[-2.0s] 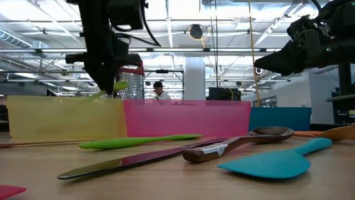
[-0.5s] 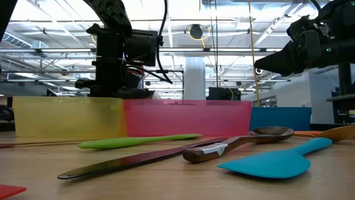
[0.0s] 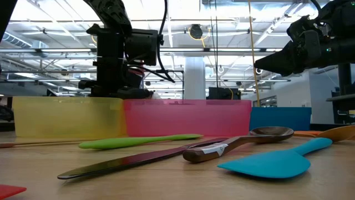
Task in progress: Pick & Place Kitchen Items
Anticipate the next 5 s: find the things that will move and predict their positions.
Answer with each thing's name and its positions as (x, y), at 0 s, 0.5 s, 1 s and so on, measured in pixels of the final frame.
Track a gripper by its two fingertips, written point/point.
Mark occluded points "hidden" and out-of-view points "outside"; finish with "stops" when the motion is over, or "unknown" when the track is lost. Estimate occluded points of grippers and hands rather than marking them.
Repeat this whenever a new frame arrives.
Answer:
robot's left gripper: (104, 123)/(109, 126) (104, 112)/(111, 114) (114, 87)/(120, 87) (139, 74)/(145, 71) (165, 48)/(170, 42) (176, 49)/(180, 42) (197, 78)/(203, 71) (218, 77)/(225, 69) (199, 54)/(205, 46) (151, 41)/(156, 37) (144, 50)/(148, 50)
robot's right gripper: (257, 63)/(256, 66) (257, 63)/(256, 66) (257, 64)/(256, 67) (257, 66)/(257, 69) (258, 68)/(257, 71) (258, 70)/(257, 73) (258, 70)/(258, 73) (258, 69)/(257, 71) (259, 62)/(257, 66) (257, 54)/(255, 60) (247, 53)/(247, 59)

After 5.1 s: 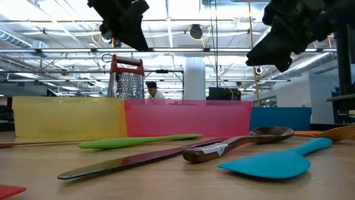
light wooden spoon: (317, 134) (317, 134) (317, 134) (319, 135) (316, 129) (305, 113) (271, 90) (235, 64) (219, 40) (220, 27) (220, 26)
yellow plastic bin: (70, 118) (70, 118) (70, 118) (69, 118) (66, 118) (58, 118) (54, 118) stops
pink plastic bin: (187, 118) (187, 118) (187, 118) (186, 118) (183, 118) (178, 118) stops
robot's left gripper: (144, 51)/(148, 51) (144, 56)/(148, 57) (143, 59)/(147, 60) (144, 60)/(148, 61) (144, 61)/(148, 61) (144, 61)/(148, 62) (157, 61)/(158, 61) (180, 56)/(180, 56) (201, 49)/(202, 47) (212, 18)/(213, 15) (215, 5)/(215, 1)
robot's right gripper: (248, 56)/(248, 62) (282, 94)/(285, 99) (302, 122)/(305, 124) (308, 136)/(310, 137) (310, 139)/(311, 139) (309, 115)/(309, 115) (261, 81)/(261, 82) (239, 69)/(239, 69) (218, 37)/(218, 37) (221, 32)/(221, 32) (220, 31)/(220, 31)

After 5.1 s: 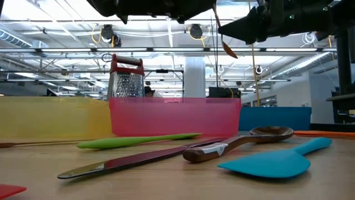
light wooden spoon: (220, 27) (220, 27) (214, 36) (197, 47) (162, 40) (122, 48) (105, 67) (99, 80) (94, 90) hidden hidden
robot's left gripper: (215, 3)/outside outside (213, 15)/(213, 15) (199, 35)/(200, 35) (166, 27)/(167, 27) (128, 32)/(129, 32) (108, 60)/(109, 60) (100, 73)/(102, 73) (97, 82)/(98, 82) (99, 83)/(101, 83) (97, 97)/(101, 97)
robot's right gripper: (220, 31)/(220, 31) (220, 31)/(220, 31) (220, 30)/(220, 32) (221, 41)/(222, 42) stops

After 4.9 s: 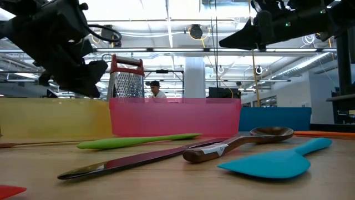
robot's left gripper: (97, 96)/(101, 97) (95, 103)/(99, 103) (88, 110)/(91, 110) (80, 109)/(80, 109) (63, 113)/(63, 113) (71, 109)/(71, 109) (100, 101)/(100, 101) (96, 115)/(96, 115) (74, 121)/(74, 121) (67, 119)/(68, 119) (80, 116)/(80, 116)

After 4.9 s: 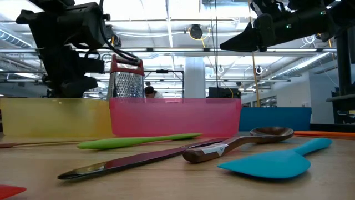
dark wooden spoon with white label: (240, 142) (240, 142) (240, 142) (240, 142) (240, 142) (240, 142) (240, 142) (240, 142) (239, 142) (238, 137) (233, 114)
metal table knife: (144, 158) (144, 158) (144, 158) (144, 158) (144, 158) (144, 158) (144, 158) (144, 158) (144, 158) (144, 156) (142, 147)
robot's left gripper: (79, 117)/(79, 117) (94, 109)/(94, 109) (122, 73)/(122, 73) (132, 59)/(133, 58) (127, 64)/(129, 61) stops
robot's right gripper: (222, 46)/(223, 47) (222, 46)/(223, 47) (222, 46)/(223, 47) (232, 43)/(228, 46) (250, 32)/(239, 36) (234, 45)/(217, 50) (248, 72)/(225, 76) (260, 114)/(234, 115) (257, 131)/(236, 132) (246, 132)/(243, 132) (244, 98)/(240, 99)

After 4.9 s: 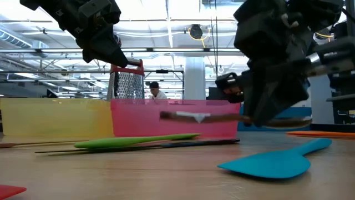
dark wooden spoon with white label: (236, 119) (220, 93) (212, 90) (205, 88) (198, 86) (193, 81) (190, 76) (190, 74) (190, 74) (173, 67) (156, 59)
robot's left gripper: (128, 66)/(129, 64) (140, 51)/(140, 48) (148, 37)/(148, 34) (157, 33)/(157, 31) (164, 45)/(164, 43) (175, 61)/(176, 60) (177, 73)/(178, 72) (178, 70)/(179, 70) (178, 71)/(178, 71) (175, 75)/(176, 75) (163, 69)/(165, 69)
robot's right gripper: (246, 108)/(243, 109) (228, 90)/(225, 90) (211, 87)/(209, 86) (202, 82)/(201, 81) (201, 84)/(200, 84) (198, 81)/(198, 80) (194, 74)/(194, 74) (193, 73)/(193, 72) (193, 73)/(192, 72) (189, 62)/(189, 60) (192, 59)/(193, 57)

